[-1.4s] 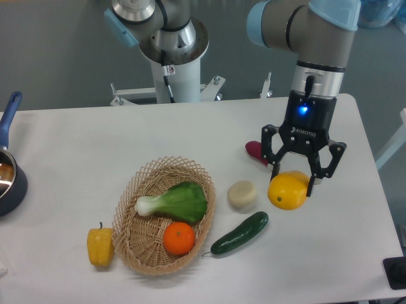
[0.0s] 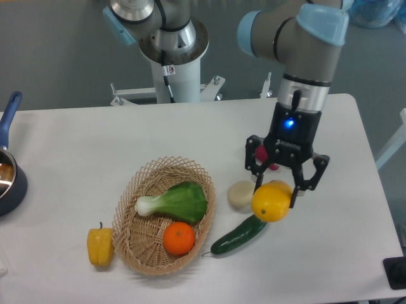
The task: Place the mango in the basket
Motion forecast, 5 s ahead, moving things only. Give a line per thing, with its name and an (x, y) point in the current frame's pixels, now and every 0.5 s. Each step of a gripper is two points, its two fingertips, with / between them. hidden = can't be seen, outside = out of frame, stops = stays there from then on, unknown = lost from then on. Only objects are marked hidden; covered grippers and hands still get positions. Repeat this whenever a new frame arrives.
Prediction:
yellow mango: (272, 201) (223, 212) (174, 222) (155, 226) (147, 227) (141, 231) (138, 241) (138, 243) (140, 245) (144, 242) (147, 240)
gripper: (287, 203)/(278, 201) (243, 209)/(235, 206) (193, 225)/(185, 222) (168, 233)/(161, 230) (163, 226)/(156, 223) (157, 228)/(150, 225) (155, 240)/(147, 237) (154, 241)/(147, 238) (163, 246)/(139, 235) (172, 250)/(137, 234) (260, 228)/(221, 217)

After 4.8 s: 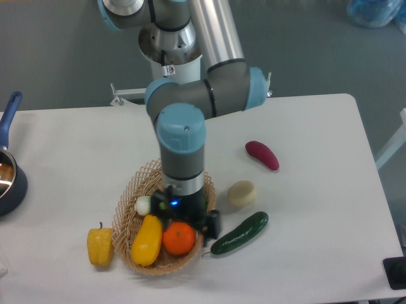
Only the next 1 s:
yellow mango: (147, 240) (147, 240) (138, 235)
wicker basket: (164, 215) (164, 215) (151, 209)
green bok choy: (176, 202) (176, 202) (162, 195)
orange: (179, 238) (179, 238) (168, 229)
gripper: (216, 241)/(180, 228) (307, 197)/(265, 187) (327, 140)/(292, 124)

